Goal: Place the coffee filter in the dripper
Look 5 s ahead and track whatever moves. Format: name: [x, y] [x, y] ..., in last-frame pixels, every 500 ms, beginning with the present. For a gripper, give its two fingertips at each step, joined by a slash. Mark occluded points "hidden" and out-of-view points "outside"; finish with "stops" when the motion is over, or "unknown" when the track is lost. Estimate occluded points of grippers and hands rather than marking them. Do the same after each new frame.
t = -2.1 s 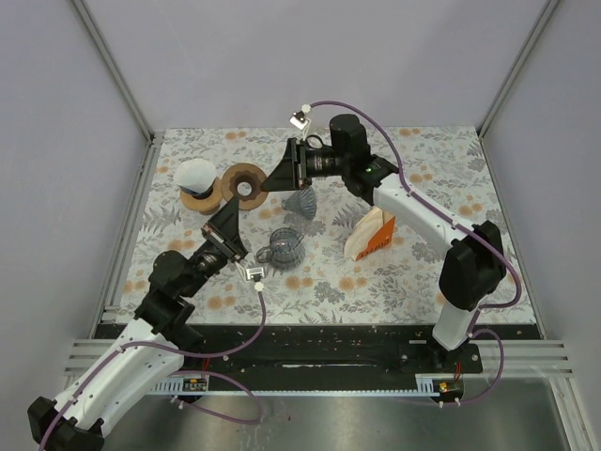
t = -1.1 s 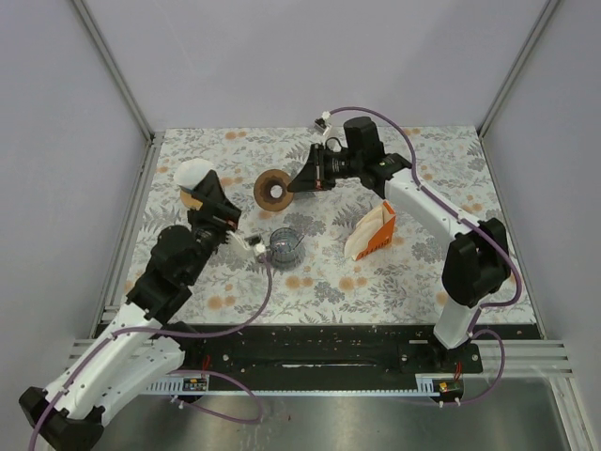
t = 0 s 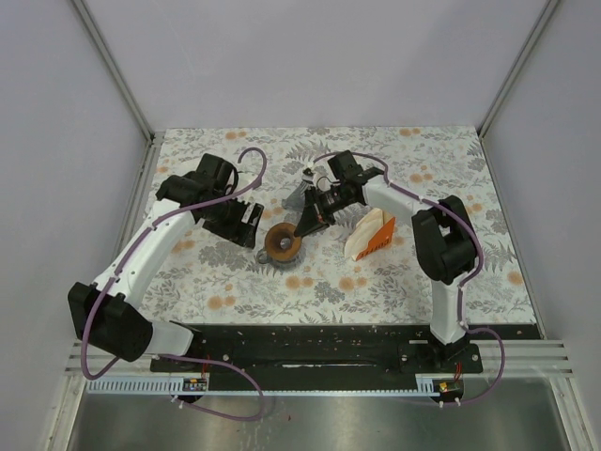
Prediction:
ribbed glass dripper cone: [298, 195] [298, 195] [297, 193] [297, 191] [299, 190] [303, 189] [284, 172] [269, 188] [261, 193] [250, 189] [254, 194]
robot's left gripper: [230, 235]/[253, 245] [233, 233]/[256, 243] [233, 232]/[256, 242] [234, 211]/[258, 221] [232, 209]/[257, 219] [229, 205]/[255, 214] [222, 166]/[252, 176] [226, 179]/[255, 191] [246, 187]/[247, 187] [238, 186]/[239, 186] [245, 192]/[245, 192]
robot's right gripper: [296, 236]/[296, 236] [299, 233]/[305, 235] [303, 219]/[315, 219] [292, 190]/[315, 183] [299, 195]/[306, 191] [308, 199]/[308, 199] [288, 190]/[288, 190] [277, 198]/[277, 198] [272, 205]/[268, 199] [263, 219]/[274, 180] [263, 200]/[282, 184]

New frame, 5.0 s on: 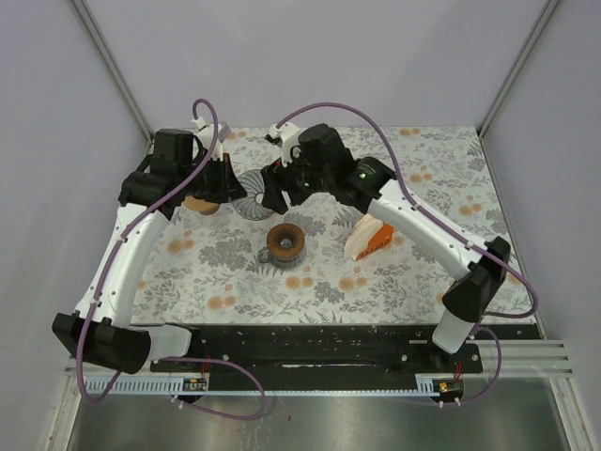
ribbed glass dripper cone: [254, 195] [263, 198] [283, 220] [285, 228] stops
robot's left gripper: [245, 192]/[245, 193] [246, 200]/[250, 201] [243, 209]/[261, 213] [254, 217]/[268, 219] [256, 222]/[269, 223] [267, 226]/[268, 226] [271, 227]/[271, 227] [270, 224]/[271, 224] [261, 223]/[268, 225] [255, 218]/[271, 222] [242, 193]/[263, 199]
robot's right gripper: [263, 203]/[281, 188] [277, 195]/[277, 195] [300, 218]/[300, 218] [299, 226]/[299, 226] [297, 230]/[297, 230] [298, 230]/[298, 230] [299, 232]/[299, 232] [299, 231]/[299, 231] [294, 226]/[301, 225] [290, 213]/[302, 211] [327, 201]/[345, 186]

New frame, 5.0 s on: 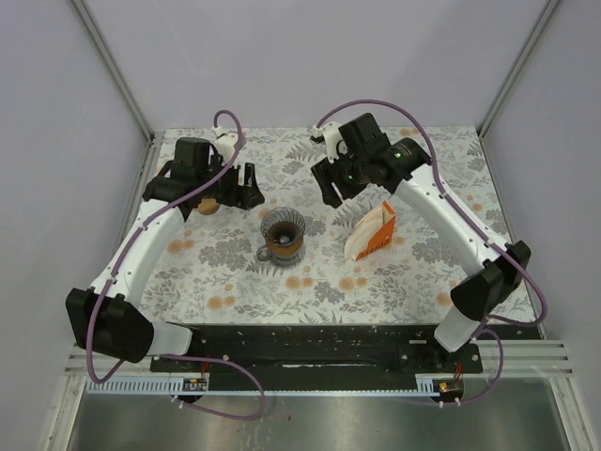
robot's right gripper: [325, 201]/[343, 187] [347, 228]/[348, 210] [349, 235]/[349, 227] [351, 243]/[351, 235] [352, 239]/[352, 239] [351, 236]/[351, 235] [349, 237]/[349, 235] [345, 239]/[345, 237] [339, 246]/[338, 244] stops

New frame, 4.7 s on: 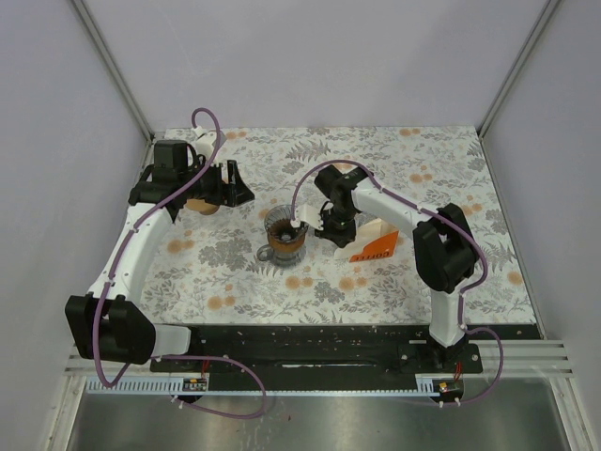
white paper coffee filter: [358, 241] [358, 239] [358, 238] [351, 230] [340, 210] [299, 190] [290, 194] [282, 208] [280, 213] [276, 209] [274, 216]
robot's left gripper: [234, 191]/[253, 195] [234, 192]/[253, 195] [234, 192]/[253, 195] [234, 192]/[253, 195] [233, 190]/[252, 194] [229, 182]/[249, 187] [229, 185]/[250, 189] [232, 193]/[254, 194] [250, 202]/[270, 204] [260, 210]/[268, 211] [264, 213]/[264, 213]
robot's right gripper: [341, 247]/[341, 247] [340, 244]/[340, 244] [343, 240]/[343, 240] [338, 227]/[338, 227] [332, 205]/[332, 205] [295, 174]/[295, 174] [288, 180]/[288, 180] [282, 194]/[282, 194] [277, 196]/[277, 196] [275, 191]/[275, 191] [276, 194]/[287, 186]

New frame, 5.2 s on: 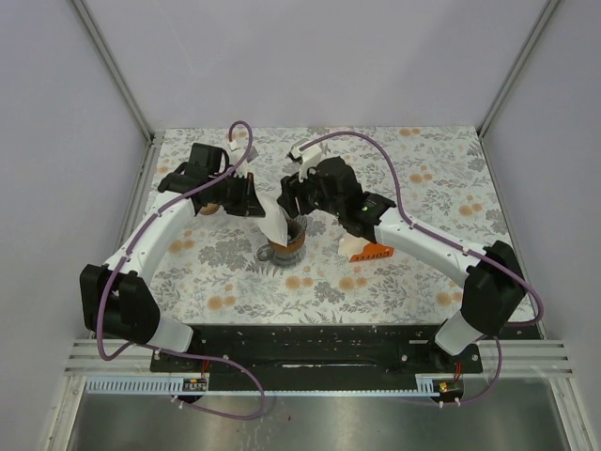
robot's left gripper: [265, 214]/[265, 214] [265, 214]/[265, 214] [264, 213]/[264, 213] [265, 214]/[267, 215] [255, 213]/[269, 218] [262, 218]/[274, 223] stops
robot's right gripper: [278, 200]/[294, 190] [270, 212]/[291, 195] [292, 214]/[293, 213] [295, 211]/[295, 211] [293, 214]/[293, 214] [288, 220]/[296, 214] [279, 226]/[296, 206] [305, 250]/[299, 219] [310, 252]/[297, 225] [302, 249]/[295, 237] [294, 242]/[293, 239]

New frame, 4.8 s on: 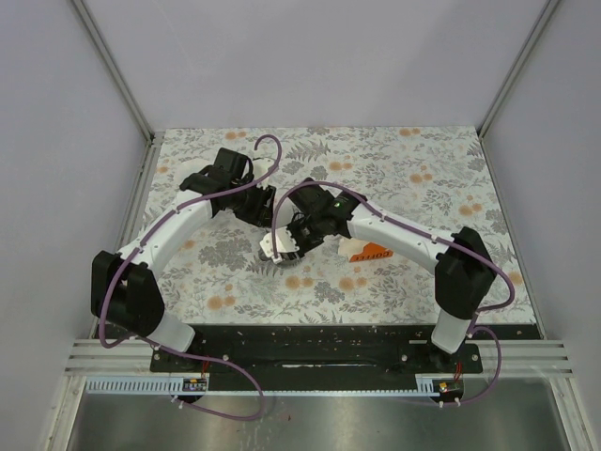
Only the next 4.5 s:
robot's left gripper: [263, 220]/[274, 224] [262, 213]/[274, 218] [261, 214]/[272, 219] [261, 214]/[272, 219] [261, 214]/[272, 219] [260, 213]/[273, 219] [245, 199]/[263, 205] [172, 172]/[195, 173] [129, 205]/[161, 196] [132, 225]/[163, 212]
robot's right gripper: [297, 247]/[293, 239] [295, 241]/[294, 239] [297, 250]/[292, 241] [295, 251]/[287, 237] [300, 257]/[286, 227] [295, 251]/[284, 218] [301, 198]/[318, 168] [396, 161]/[426, 164] [432, 174]/[464, 184] [441, 188]/[472, 201]

